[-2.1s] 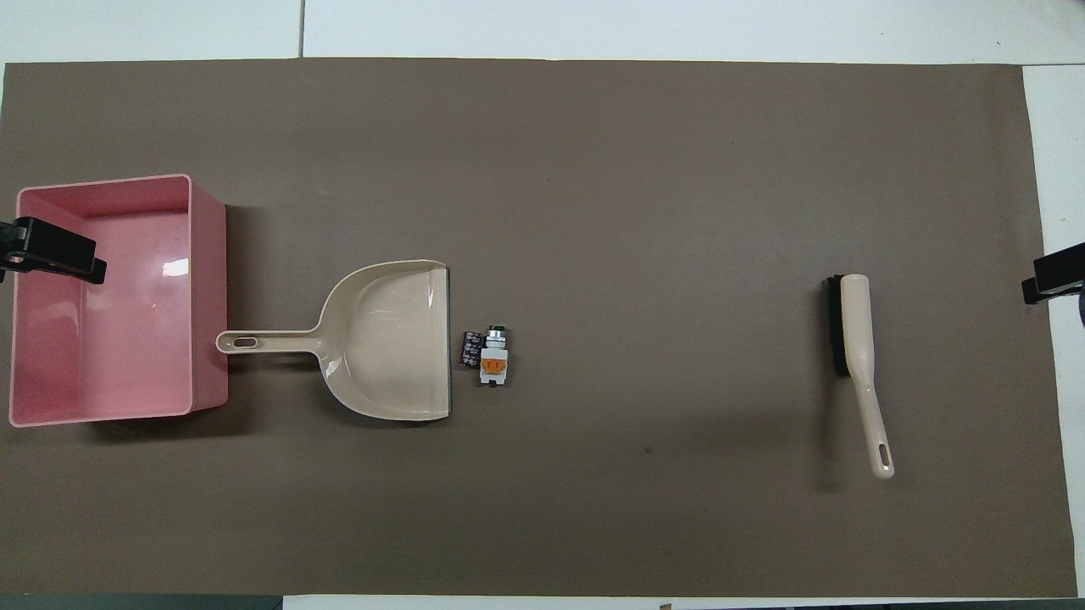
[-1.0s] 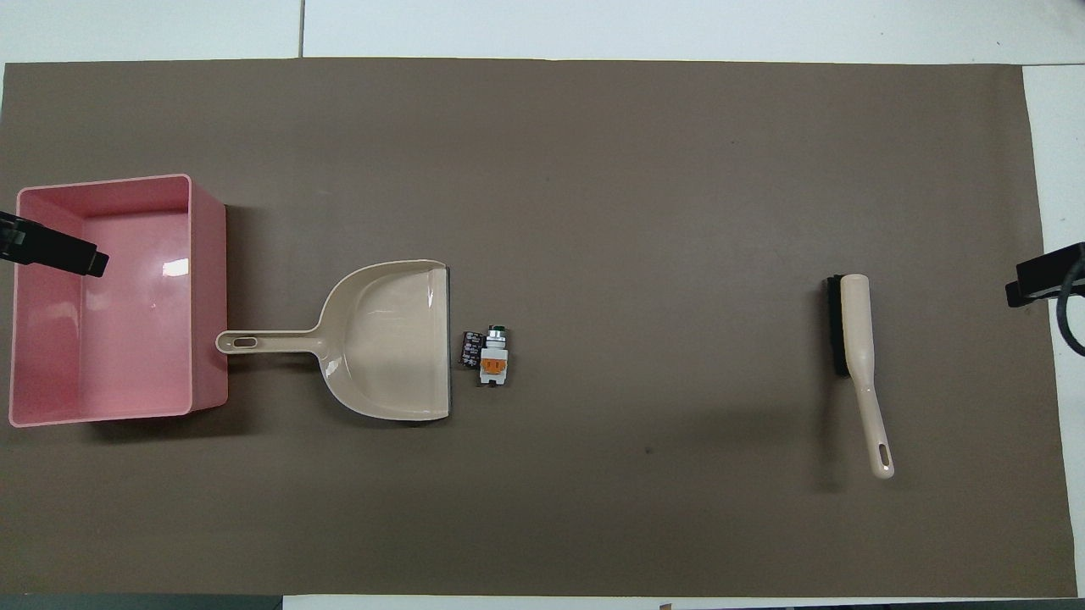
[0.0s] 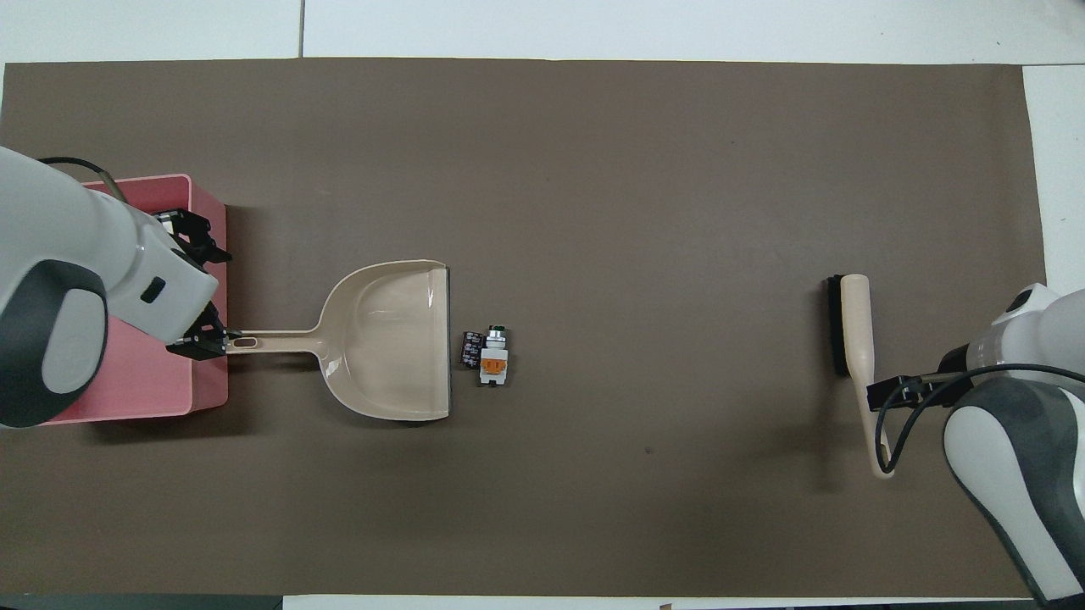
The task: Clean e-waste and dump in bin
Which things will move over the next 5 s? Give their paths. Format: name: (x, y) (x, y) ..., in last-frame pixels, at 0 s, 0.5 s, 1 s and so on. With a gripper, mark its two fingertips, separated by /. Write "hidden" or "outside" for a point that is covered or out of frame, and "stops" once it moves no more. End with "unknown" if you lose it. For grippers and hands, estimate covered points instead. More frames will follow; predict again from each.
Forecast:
beige dustpan: (363, 341) (363, 341) (363, 341) (358, 334) (348, 321) (347, 337) (359, 348) stops
beige hand brush with black bristles: (860, 368) (860, 368) (860, 368) (860, 368) (860, 368) (860, 368) (852, 363) (804, 355) (693, 365) (613, 376) (565, 378)
robot's left gripper: (231, 331)/(223, 262) (280, 367)/(279, 306) (296, 375)/(293, 318) (299, 352)/(298, 331) (288, 338)/(287, 317) (268, 341)/(270, 319) (286, 349)/(289, 327) stops
robot's right gripper: (940, 399)/(873, 403) (912, 401)/(854, 404) (894, 408)/(844, 413) (887, 409)/(846, 415) (887, 410)/(846, 415) (877, 413)/(852, 415) (871, 413)/(855, 414) (828, 397)/(810, 399) (705, 417)/(686, 418) (628, 424)/(610, 424) (572, 424)/(554, 423)

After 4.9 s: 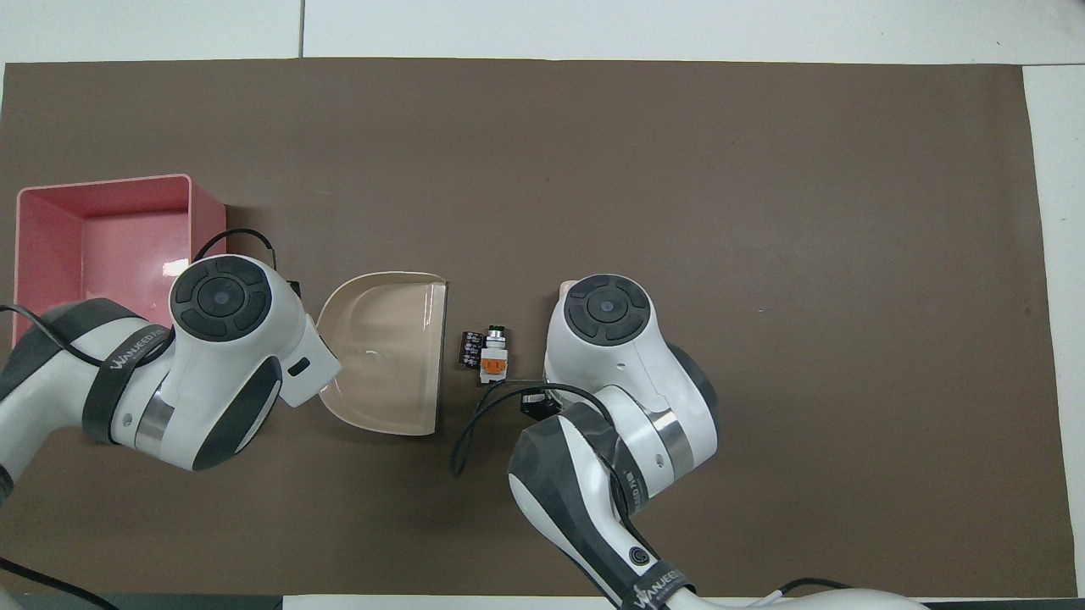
beige dustpan: (361, 351) (369, 354) (371, 356) (371, 356) (371, 356) (371, 358) (372, 359) (377, 361) (382, 357) (335, 330) (171, 293)
beige hand brush with black bristles: (570, 378) (543, 382) (519, 386) (491, 388) (463, 388) (443, 393) (430, 390) (450, 390) (596, 346) (770, 346) (865, 351)
small black electronic component: (471, 349) (471, 349) (470, 348) (457, 343) (434, 334) (402, 320) (407, 322) (410, 320) (416, 314) (358, 279) (210, 242)
white push-button switch with orange and green parts: (493, 356) (493, 356) (490, 356) (473, 355) (449, 354) (428, 351) (419, 349) (424, 344) (428, 343) (386, 318) (228, 278)
robot's left gripper: (287, 352)/(290, 331) (295, 357)/(298, 335) (296, 357)/(298, 336) (296, 358)/(299, 336) (296, 358)/(298, 337) (296, 361)/(298, 339) (299, 361)/(301, 340) (309, 364)/(312, 343) (316, 360)/(318, 339) (262, 338)/(265, 314) (87, 304)/(88, 277)
robot's right gripper: (579, 423)/(561, 422) (554, 430)/(536, 429) (523, 433)/(505, 431) (489, 438)/(472, 435) (460, 439)/(443, 436) (442, 444)/(424, 441) (422, 441)/(405, 437) (453, 441)/(435, 438) (602, 398)/(583, 397) (780, 397)/(760, 396) (877, 401)/(859, 400)

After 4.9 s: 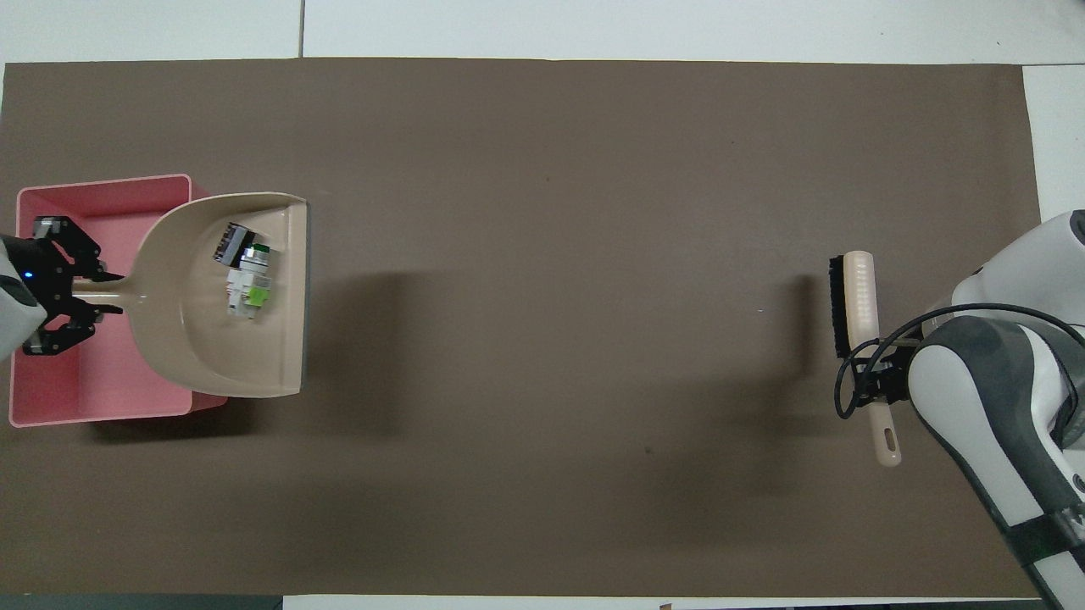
beige dustpan: (190, 295) (53, 283) (10, 311) (7, 323) (16, 315) (159, 316) (342, 329) (389, 325) (402, 327) (411, 326) (416, 325)
beige hand brush with black bristles: (865, 351) (868, 356) (860, 362) (857, 365) (852, 371) stops
small black electronic component: (234, 244) (57, 231) (31, 273) (161, 272) hidden hidden hidden hidden (188, 256) (181, 257) hidden
white push-button switch with orange and green parts: (249, 280) (94, 270) (37, 306) (153, 369) (178, 379) hidden hidden hidden hidden hidden hidden
robot's left gripper: (108, 306)/(110, 279) outside outside outside outside (47, 294)/(58, 268) (258, 315)/(265, 293) (311, 315)/(316, 294) (331, 326)/(334, 305) (344, 328)/(346, 307) (349, 343)/(348, 302)
robot's right gripper: (877, 400)/(859, 399) (882, 404)/(865, 404) (874, 409)/(857, 410) (878, 412)/(855, 412) (915, 387)/(849, 389) (971, 327)/(895, 330) outside/(992, 286) outside/(1037, 271) outside/(1033, 268) stops

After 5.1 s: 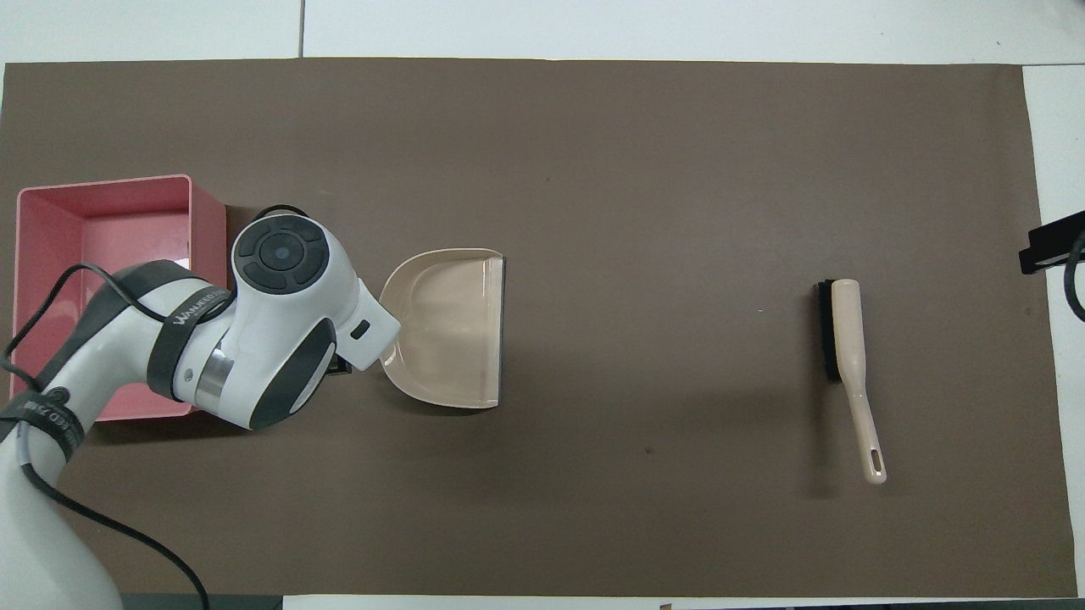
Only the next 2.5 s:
robot's left gripper: (341, 350)/(338, 300) (259, 352)/(215, 303) (208, 302)/(134, 286) (100, 271)/(7, 258) (86, 284)/outside (92, 270)/(0, 266)

